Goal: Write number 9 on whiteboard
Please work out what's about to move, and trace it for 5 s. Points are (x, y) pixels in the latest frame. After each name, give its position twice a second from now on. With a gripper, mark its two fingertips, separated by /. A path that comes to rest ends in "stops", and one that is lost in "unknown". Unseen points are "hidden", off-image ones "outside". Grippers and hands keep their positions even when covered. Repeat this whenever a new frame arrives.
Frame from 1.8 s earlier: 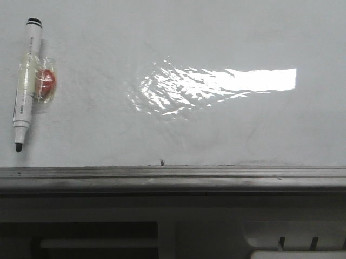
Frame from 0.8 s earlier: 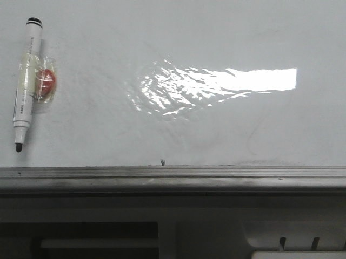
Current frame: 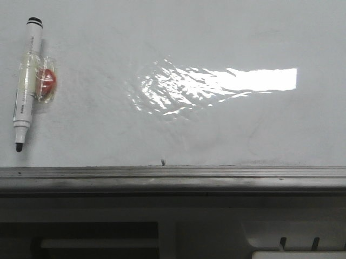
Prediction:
white marker with taped red magnet: (30, 83) (30, 83) (30, 83) (30, 83) (30, 83) (30, 83) (34, 81) (67, 76) (112, 71) (126, 73) (130, 76)
left gripper: outside outside outside outside outside (51, 117)/(37, 113) (48, 111)/(37, 109) (69, 115)/(55, 107) (100, 123)/(84, 106) (114, 128)/(97, 105) (113, 123)/(95, 95)
right gripper: outside outside outside outside outside outside outside outside (261, 46)/(293, 54) (160, 23)/(199, 32) (137, 40)/(166, 45)

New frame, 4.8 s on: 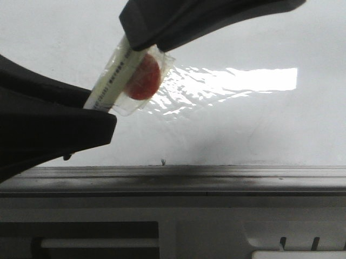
white marker with taped red magnet: (119, 77) (152, 62) (181, 8) (158, 1) (177, 0) (187, 54) (146, 39) (102, 36) (92, 36) (74, 51) (46, 95)
left gripper: (114, 129)/(95, 105) (112, 116)/(94, 84) outside outside outside outside (45, 65)/(20, 41) (101, 87)/(74, 63) (92, 80)/(72, 67) (76, 87)/(56, 78) (53, 123)/(16, 99)
right gripper: (128, 36)/(159, 42) (147, 44)/(174, 49) outside outside outside (184, 27)/(207, 32) (147, 2)/(169, 7) (110, 0)/(134, 0) (104, 0)/(143, 2) (101, 0)/(150, 3) (99, 0)/(155, 8)

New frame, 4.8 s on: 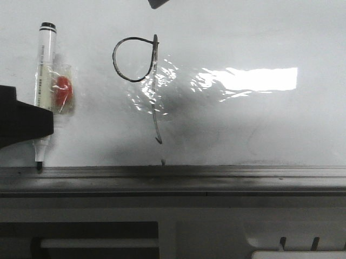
white marker with taped red magnet: (47, 93) (45, 97) (48, 132) stops
left gripper: (53, 122)/(16, 99) (53, 125)/(17, 99) (78, 104)/(14, 76) outside outside outside outside outside outside outside outside
right gripper: (103, 0)/(152, 4) (95, 0)/(159, 13) (81, 0)/(161, 16) outside outside outside outside outside outside outside outside

